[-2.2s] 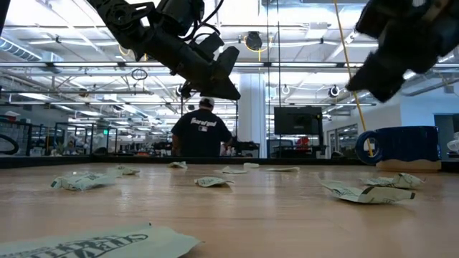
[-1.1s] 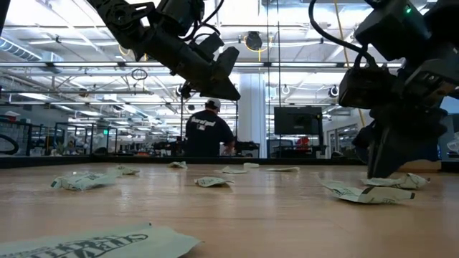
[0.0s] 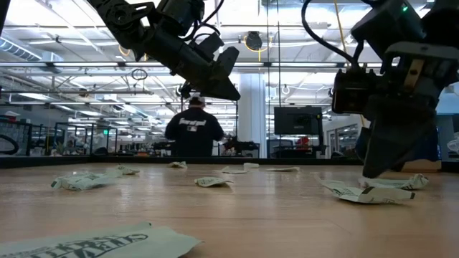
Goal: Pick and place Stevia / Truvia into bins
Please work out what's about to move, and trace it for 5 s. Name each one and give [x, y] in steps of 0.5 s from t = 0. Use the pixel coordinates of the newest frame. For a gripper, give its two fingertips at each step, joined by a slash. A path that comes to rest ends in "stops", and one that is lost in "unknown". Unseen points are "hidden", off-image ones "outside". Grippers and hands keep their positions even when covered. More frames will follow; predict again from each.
crumpled green Stevia packet: [394, 182] [394, 182] [393, 183] [409, 183] hidden hidden hidden hidden hidden hidden hidden
robot's left gripper: [237, 97]/[239, 97] [237, 97]/[239, 97] [237, 97]/[239, 97] [237, 97]/[239, 97] [237, 98]/[239, 97] [237, 98]/[239, 97] [237, 98]/[239, 97] [232, 105]/[234, 105] [206, 101]/[209, 102] stops
robot's right gripper: [367, 162]/[366, 168] [374, 164]/[371, 169] [380, 186]/[375, 190] [382, 178]/[382, 179] [412, 79]/[412, 79] outside outside [433, 48]/[429, 60] [308, 66]/[308, 68] [295, 115]/[297, 115] [288, 162]/[291, 159]

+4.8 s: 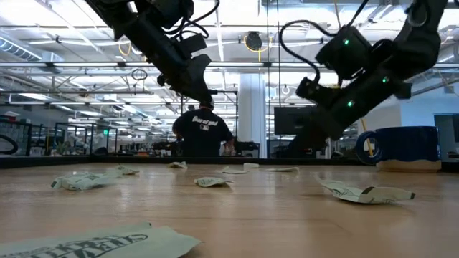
flat green Stevia packet: [283, 169] [288, 170] [288, 156] [288, 135] hidden hidden hidden hidden hidden hidden hidden
green Stevia packet: [177, 165] [177, 165] [177, 165] [177, 165] [177, 165] [177, 165] [177, 165] [177, 165] [182, 161] [189, 155] [208, 131]
robot's left gripper: [204, 100]/[211, 100] [203, 101]/[210, 102] [204, 102]/[211, 102] [204, 102]/[211, 102] [204, 102]/[211, 102] [206, 100]/[214, 99] [208, 100]/[215, 99] [197, 109]/[204, 109] [181, 148]/[187, 151] [177, 167]/[181, 170] [208, 126]/[208, 126]
robot's right gripper: [288, 148]/[291, 146] [291, 170]/[293, 166] [293, 168]/[293, 168] [306, 88]/[306, 88] outside outside [404, 108]/[398, 111] [296, 95]/[295, 95] [288, 129]/[288, 128] [282, 126]/[283, 124] [280, 123]/[281, 121]

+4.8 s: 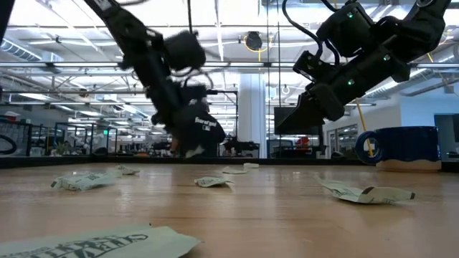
green Stevia packet: [194, 151] [230, 101] [241, 74] [251, 47] [258, 37] [259, 38] [292, 60] [325, 81] hidden hidden hidden
robot's left gripper: [196, 147]/[196, 147] [230, 87]/[230, 87] [235, 53]/[235, 53] [243, 37]/[243, 37] [248, 25]/[248, 25] [251, 33]/[250, 29] [253, 45]/[253, 39] [245, 71]/[245, 67] [243, 76]/[244, 74] stops
robot's right gripper: [281, 125]/[282, 124] [270, 104]/[271, 104] [267, 70]/[262, 73] [272, 42]/[263, 48] [272, 31]/[263, 36] [266, 39]/[265, 39] [273, 63]/[273, 63] [400, 87]/[399, 88] outside outside outside

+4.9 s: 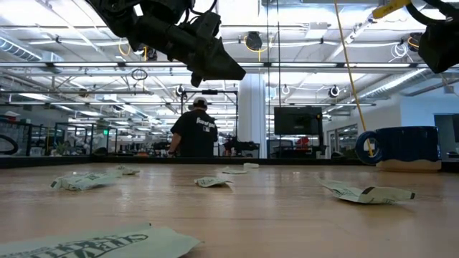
robot's right gripper: outside outside outside [351, 73]/[343, 75] [296, 95]/[298, 94] [282, 92]/[285, 93] [282, 93]/[285, 93] [282, 93]/[285, 93] [282, 93]/[285, 93] [277, 88]/[280, 89] [277, 89]/[280, 89]

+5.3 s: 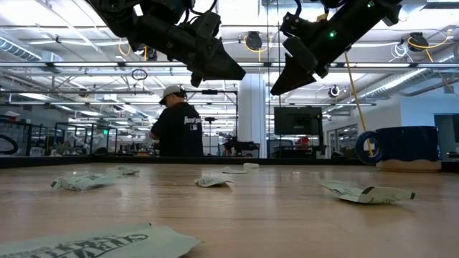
green Stevia packet: [251, 166] [251, 166] [251, 166] [251, 166] [251, 166] [253, 158] [322, 79] hidden hidden hidden hidden
robot's left gripper: [242, 77]/[244, 74] [243, 75]/[245, 72] [241, 80]/[242, 77] [187, 87]/[189, 88] [166, 82]/[170, 83] [163, 85]/[167, 87] [164, 85]/[168, 86] [164, 85]/[168, 86] [164, 85]/[169, 86] [174, 78]/[179, 78] [167, 85]/[171, 85]
robot's right gripper: [277, 89]/[280, 89] [277, 89]/[280, 89] [274, 87]/[277, 86] [249, 128]/[254, 126] [254, 162]/[260, 159] [256, 150]/[256, 150] [326, 64]/[326, 65] outside outside [299, 85]/[298, 88] [238, 126]/[240, 125]

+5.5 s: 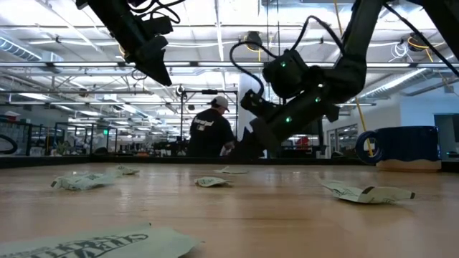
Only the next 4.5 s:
green Stevia packet: [232, 171] [234, 170] [262, 132] [402, 77] hidden hidden hidden hidden hidden hidden
crumpled green Stevia packet: [124, 171] [124, 171] [124, 171] [124, 171] [124, 171] [124, 171] [124, 171] [123, 169] [182, 129] [209, 100]
robot's left gripper: [167, 84]/[171, 85] [167, 84]/[171, 85] [167, 85]/[171, 85] [163, 98]/[164, 95] [131, 135]/[130, 132] [127, 139]/[127, 137] [125, 160]/[125, 161] [123, 170]/[121, 172] [192, 115]/[193, 115] [215, 91]/[215, 91]
robot's right gripper: [231, 157]/[234, 156] [237, 167]/[238, 166] [239, 123]/[239, 123] [429, 69]/[428, 70] outside outside [408, 61]/[399, 66] [337, 62]/[334, 65] [262, 87]/[262, 90] [243, 79]/[243, 89]

